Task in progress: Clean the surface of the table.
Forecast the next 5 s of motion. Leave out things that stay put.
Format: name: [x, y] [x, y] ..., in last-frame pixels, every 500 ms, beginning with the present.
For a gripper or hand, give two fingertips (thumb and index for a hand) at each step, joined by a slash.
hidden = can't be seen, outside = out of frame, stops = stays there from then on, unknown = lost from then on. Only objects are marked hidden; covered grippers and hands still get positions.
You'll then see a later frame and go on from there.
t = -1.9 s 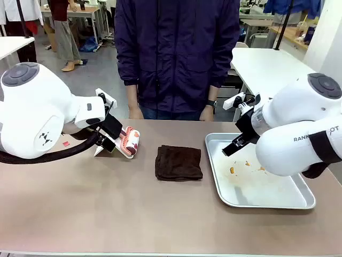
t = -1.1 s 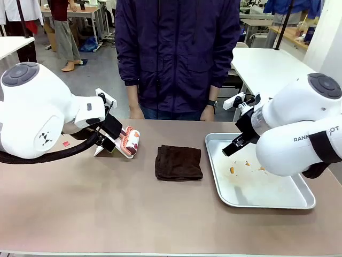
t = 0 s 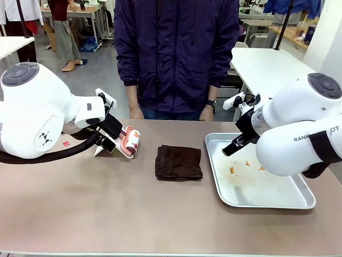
hand on the left: [143, 123]/[138, 128] [143, 123]/[138, 128] [143, 123]/[138, 128] [144, 123]/[139, 128] [145, 123]/[140, 128] [145, 123]/[141, 128] [146, 122]/[142, 128] [147, 122]/[143, 128] stops
robot's left gripper: [112, 152]/[94, 140] [101, 148]/[78, 145] [61, 104]/[47, 118] outside outside outside outside [64, 104]/[49, 121] [88, 113]/[71, 126] [92, 115]/[75, 128] [96, 115]/[79, 128]
robot's right gripper: [241, 141]/[224, 152] [245, 139]/[225, 139] [278, 135]/[265, 117] [335, 130]/[339, 101] outside outside [330, 131]/[328, 105] [257, 129]/[241, 110] [217, 148]/[196, 137] [216, 150]/[196, 139] [208, 155]/[185, 149]

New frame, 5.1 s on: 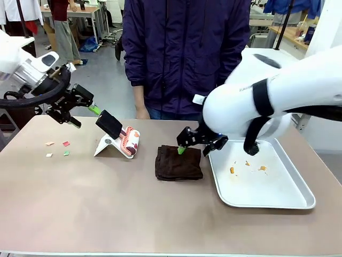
pink lint roller with black handle: [120, 134] [120, 134] [120, 134] [120, 134] [120, 134] [122, 132] [126, 129] [125, 121] [92, 111] [31, 103] [6, 134]
dark brown cloth: [178, 163] [178, 163] [178, 163] [178, 163] [178, 163] [178, 163] [177, 163] [174, 162] [165, 119] [228, 127] [304, 140]
robot's left gripper: [99, 115]/[81, 127] [112, 116]/[93, 126] [117, 120]/[99, 129] [118, 121]/[99, 129] [113, 126]/[111, 127] [114, 122]/[112, 123] [119, 119]/[114, 121] [116, 112]/[112, 115] [76, 102]/[75, 107] [4, 95]/[6, 102] outside
robot's right gripper: [204, 155]/[181, 151] [198, 159]/[174, 157] [203, 163]/[179, 160] [202, 163]/[179, 159] [189, 164]/[188, 164] [187, 162]/[185, 162] [185, 162]/[183, 161] [180, 155]/[178, 154] [167, 106]/[166, 104] [234, 109]/[235, 106] [311, 123]/[312, 121]

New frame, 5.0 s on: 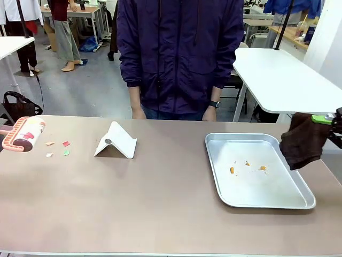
dark brown cloth: [304, 140] [304, 145] [304, 146] [304, 147] [304, 147] [304, 147] [304, 147] [294, 151] [277, 161] [293, 161] [274, 168]
hand on the right: [203, 124]/[206, 129] [203, 124]/[206, 129] [203, 124]/[206, 129] [208, 121]/[215, 129] [215, 117]/[226, 128] [221, 114]/[235, 128] [220, 114]/[234, 127] [219, 114]/[233, 127] [219, 114]/[233, 127] [219, 114]/[232, 127] [210, 107]/[213, 115]
robot's right gripper: [311, 123]/[312, 121] [309, 129]/[309, 126] [309, 130]/[310, 128] [309, 130]/[310, 128] [309, 130]/[310, 128] [309, 130]/[310, 128] [309, 130]/[310, 128] [294, 135]/[294, 133] [276, 146]/[274, 145] [290, 147]/[288, 147] [260, 164]/[259, 164]

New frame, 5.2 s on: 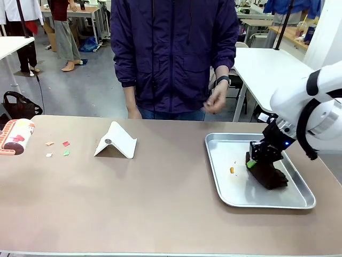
dark brown cloth: [266, 171] [251, 172] [233, 173] [232, 171] [240, 163] [248, 153] [258, 146] [278, 151] [297, 157] [304, 160] [304, 160]
hand on the left: [142, 123]/[137, 128] [136, 124]/[131, 130] [129, 134]/[124, 140] [127, 130]/[122, 136] [134, 127]/[129, 133] [142, 125]/[137, 130] [149, 123]/[144, 128] [150, 122]/[145, 128] [150, 122]/[145, 127] stops
hand on the right: [207, 104]/[205, 110] [203, 121]/[207, 126] [203, 130]/[207, 135] [203, 125]/[207, 130] [205, 123]/[209, 129] [208, 124]/[212, 129] stops
robot's right gripper: [250, 167]/[248, 166] [235, 167]/[234, 166] [216, 166]/[215, 165] [224, 167]/[222, 166] [239, 164]/[237, 163] [265, 153]/[263, 152] [256, 125]/[256, 123] [282, 104]/[283, 101] [306, 134]/[307, 131] [308, 141]/[309, 138] [307, 141]/[308, 138]

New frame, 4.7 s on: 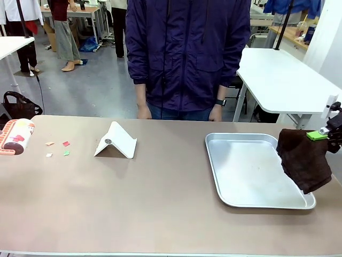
pink lint roller with black handle: [2, 137] [2, 137] [2, 137] [5, 140] [9, 145] [12, 150] [11, 144] [14, 141] [21, 140] [29, 140] [39, 139]
robot's left gripper: outside outside outside outside outside outside outside outside [5, 130]/[0, 134] [13, 132]/[9, 135] [22, 132]/[18, 136]

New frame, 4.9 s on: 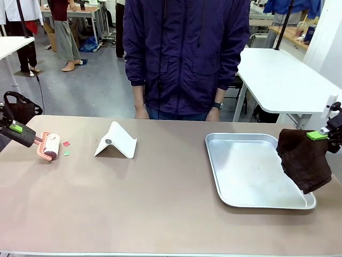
pink lint roller with black handle: [35, 140] [53, 138] [55, 127] [47, 109] hidden hidden hidden hidden hidden [7, 135] [65, 114]
dark brown cloth: [304, 160] [304, 160] [304, 160] [304, 160] [304, 160] [304, 160] [304, 160] [304, 160] [296, 159] [263, 153] [197, 145]
orange paper scrap: hidden hidden hidden hidden hidden hidden hidden hidden hidden [21, 150] [87, 122]
red paper scrap: [66, 143] hidden hidden [64, 97] hidden hidden hidden hidden hidden [22, 123] [92, 106]
robot's left gripper: [20, 132]/[15, 136] [40, 133]/[35, 136] [55, 131]/[51, 135] [37, 109]/[35, 114] outside outside outside outside outside outside [49, 102]/[48, 108]
robot's right gripper: [308, 141]/[309, 138] [308, 141]/[309, 138] [308, 141]/[309, 138] [308, 141]/[309, 138] [308, 141]/[309, 138] [308, 141]/[309, 138] [308, 141]/[309, 138] [308, 141]/[309, 138] [307, 141]/[308, 138] [264, 136]/[265, 134] [189, 126]/[188, 124]

